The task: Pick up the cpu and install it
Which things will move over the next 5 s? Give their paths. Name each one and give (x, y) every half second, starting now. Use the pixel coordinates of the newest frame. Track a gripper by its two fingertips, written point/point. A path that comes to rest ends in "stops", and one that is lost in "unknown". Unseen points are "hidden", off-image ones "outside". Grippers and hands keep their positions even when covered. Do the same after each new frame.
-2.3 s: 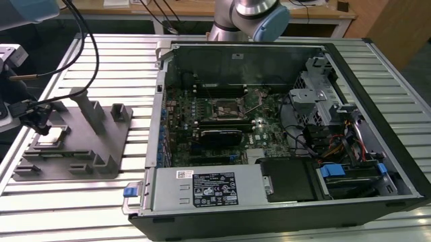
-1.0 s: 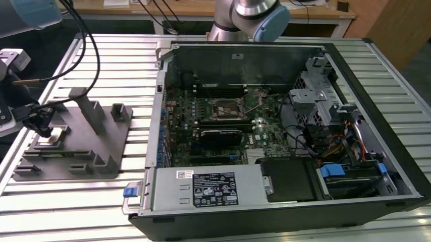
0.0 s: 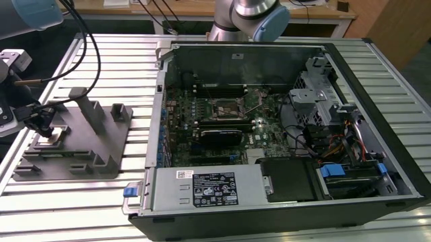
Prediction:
gripper: (49, 134)/(49, 134) (49, 134)/(49, 134) (54, 134)/(44, 133) (57, 133)/(40, 133) (59, 133)/(38, 133) (60, 134)/(40, 134) stops

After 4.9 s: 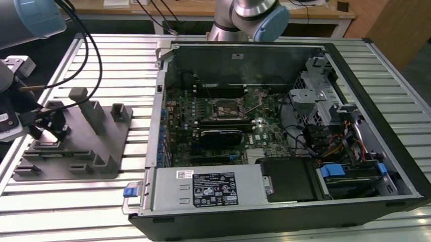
square silver CPU: (51, 136) (51, 136) (51, 136) (51, 136) (50, 136) (49, 134) (48, 133) (46, 131) (43, 129) (41, 126) (37, 123)
gripper: (62, 136)/(42, 136) (62, 136)/(42, 136) (63, 136)/(42, 136) (63, 136)/(43, 136) (63, 136)/(43, 136) (62, 136)/(43, 136) (60, 134)/(42, 134) (59, 132)/(40, 132) (57, 130)/(37, 130) (54, 127)/(35, 127) (51, 124)/(31, 124)

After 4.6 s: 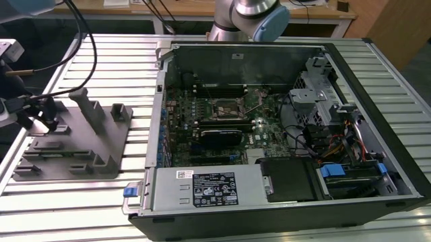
square silver CPU: (40, 126) (37, 122) (33, 119) (29, 116) (25, 113) (20, 109) (14, 104) (10, 99) (6, 95) (2, 88) hidden
gripper: (54, 127)/(34, 127) (51, 123)/(31, 123) (48, 120)/(27, 120) (44, 116)/(23, 116) (41, 112)/(19, 112) (37, 108)/(15, 108) (33, 103)/(11, 103) (29, 98)/(6, 98) (25, 94)/(1, 93) (20, 88)/outside (15, 83)/outside

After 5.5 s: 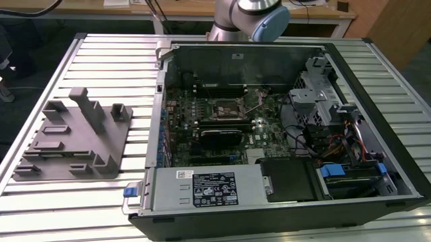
gripper: (10, 77)/outside (6, 71)/outside (1, 66)/outside outside outside outside outside outside outside (2, 46)/outside (13, 46)/outside

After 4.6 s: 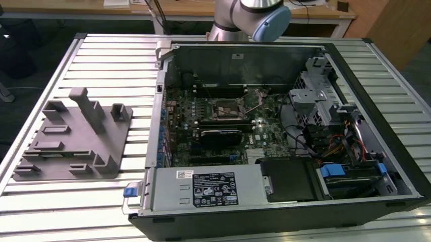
square silver CPU: hidden hidden hidden (17, 45) (24, 45) (36, 45) (47, 45) (58, 45) (69, 45) (80, 45) (91, 45)
gripper: (4, 46)/outside (16, 46)/outside (27, 46)/outside (36, 46)/(8, 46) (46, 46)/(18, 46) (57, 46)/(28, 46) (68, 46)/(40, 46) (79, 46)/(51, 46) (90, 46)/(62, 46) (100, 46)/(72, 46) (110, 46)/(83, 46)

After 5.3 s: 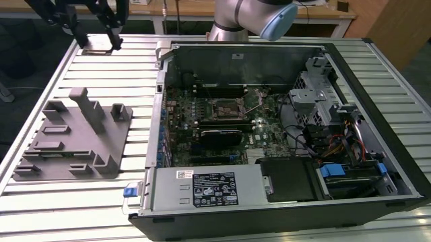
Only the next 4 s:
square silver CPU: (98, 45) (111, 45) (123, 45) (133, 45) (146, 45) (156, 44) (168, 44) (179, 44) (190, 44)
gripper: (117, 46)/(89, 46) (128, 46)/(100, 46) (139, 46)/(111, 46) (150, 46)/(123, 46) (161, 46)/(134, 46) (172, 46)/(146, 46) (183, 46)/(157, 46) (194, 46)/(168, 46) (205, 46)/(178, 46)

